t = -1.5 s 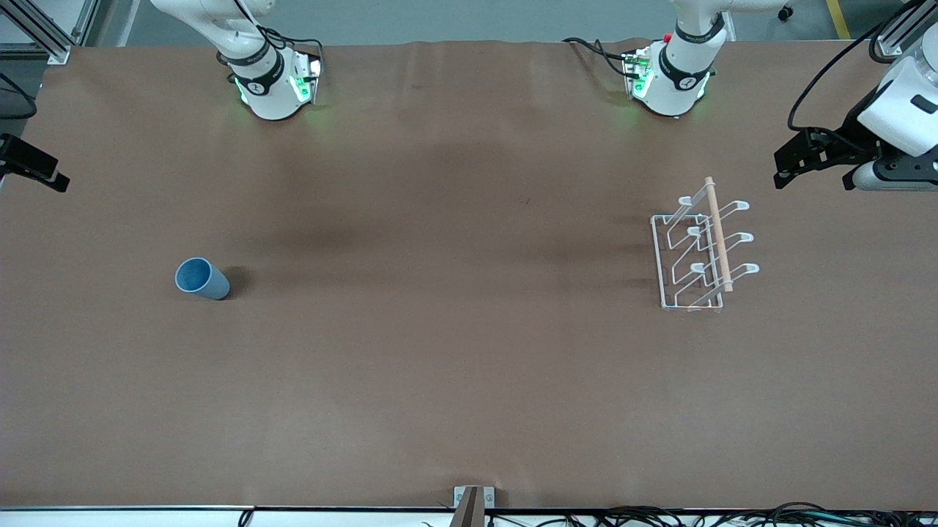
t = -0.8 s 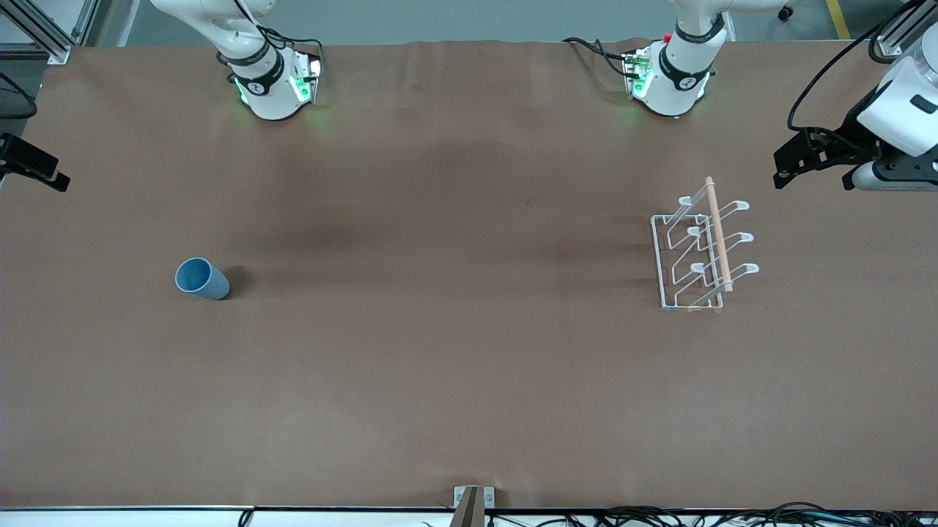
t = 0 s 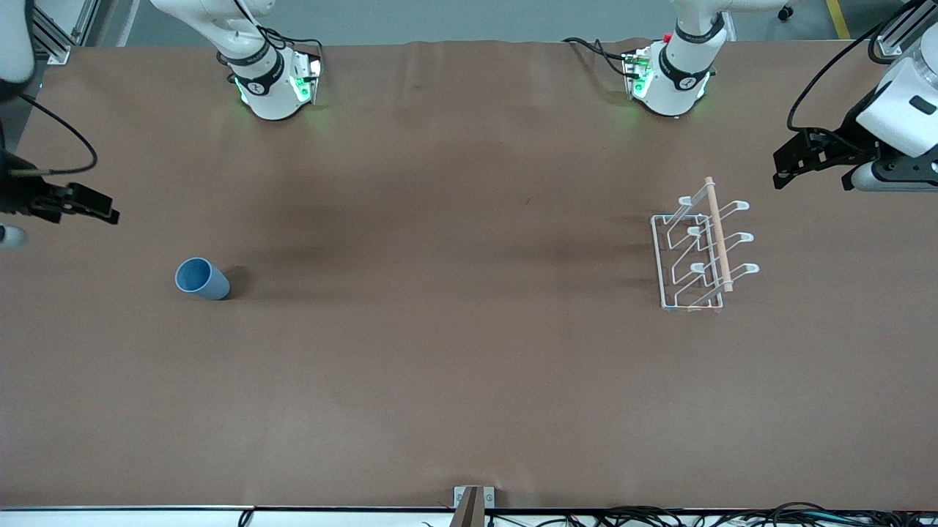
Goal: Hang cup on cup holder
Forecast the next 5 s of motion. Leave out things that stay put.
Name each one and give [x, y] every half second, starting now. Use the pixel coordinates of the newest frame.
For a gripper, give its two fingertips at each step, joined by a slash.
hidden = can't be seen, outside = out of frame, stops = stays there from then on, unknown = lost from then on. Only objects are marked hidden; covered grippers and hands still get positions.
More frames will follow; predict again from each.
blue cup: [202, 278] [202, 278] [202, 278] [203, 278] [204, 275] [207, 265] [279, 243] [365, 219] [415, 209] [450, 201] [454, 197]
robot's left gripper: [779, 184]/[842, 185] [777, 186]/[840, 187] [775, 187]/[838, 188] [775, 188]/[837, 188] [774, 189]/[836, 190] [773, 189]/[836, 190] [774, 189]/[836, 190] [753, 180]/[816, 195] [712, 186]/[771, 212] [636, 165]/[681, 204] [524, 147]/[546, 191]
robot's right gripper: [62, 218]/[115, 219] [120, 254]/[165, 251] [150, 273]/[190, 269] [163, 280]/[197, 277] [184, 277]/[188, 277] [186, 269]/[188, 268] [261, 246]/[262, 246] [355, 220]/[356, 220] [432, 202]/[432, 202] [443, 199]/[444, 199] [448, 194]/[449, 194]

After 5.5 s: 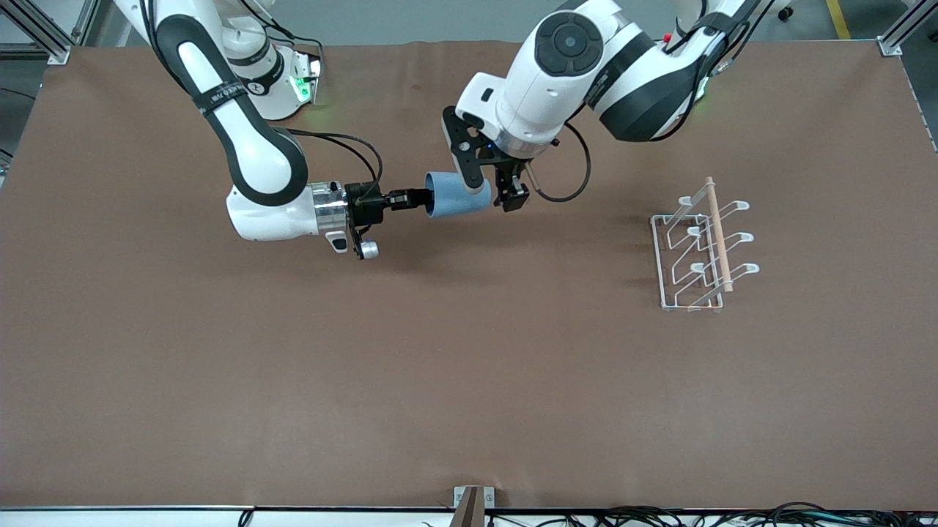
blue cup: [459, 193] [458, 193] [457, 195] [455, 197] [453, 197] [450, 196] [463, 193] [510, 191] [584, 190] [666, 207] [715, 225]
robot's left gripper: [483, 159]/[498, 202] [468, 173]/[483, 214] [458, 173]/[472, 211] [459, 186]/[472, 217] [458, 185]/[471, 217] [454, 185]/[467, 215] [461, 183]/[474, 213] [495, 177]/[506, 210] [583, 172]/[598, 204] [692, 187]/[708, 221] [737, 206]/[748, 239]
robot's right gripper: [449, 194]/[449, 194] [449, 194]/[449, 194] [449, 193]/[450, 193] [447, 197]/[447, 197] [447, 196]/[448, 196] [442, 194]/[451, 192] [438, 195]/[449, 192] [419, 197]/[426, 195] [313, 231]/[323, 226] [195, 251]/[228, 248] [92, 247]/[143, 251]

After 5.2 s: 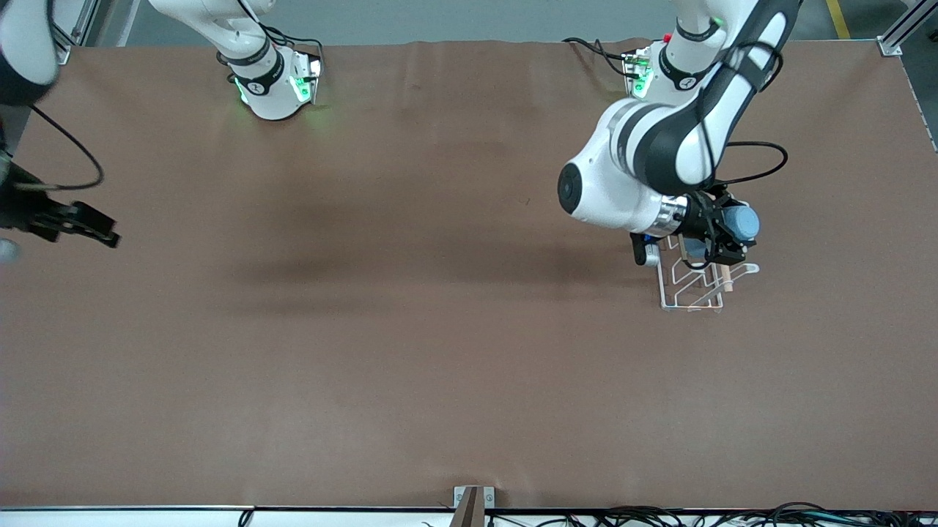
blue cup: [724, 231] [717, 241] [710, 252] [701, 262] [685, 274] stops
robot's left gripper: [747, 211]/[756, 245] [746, 230]/[753, 262] [736, 239]/[741, 270] [726, 241]/[732, 270] [723, 235]/[733, 275] [720, 230]/[736, 270] [729, 226]/[762, 262] [733, 227]/[792, 246] [734, 219]/[795, 231] [767, 198]/[832, 206] [790, 159]/[858, 166]
robot's right gripper: [56, 236]/[111, 241] outside/[32, 193] outside/[47, 203] [4, 195]/[64, 204] stops

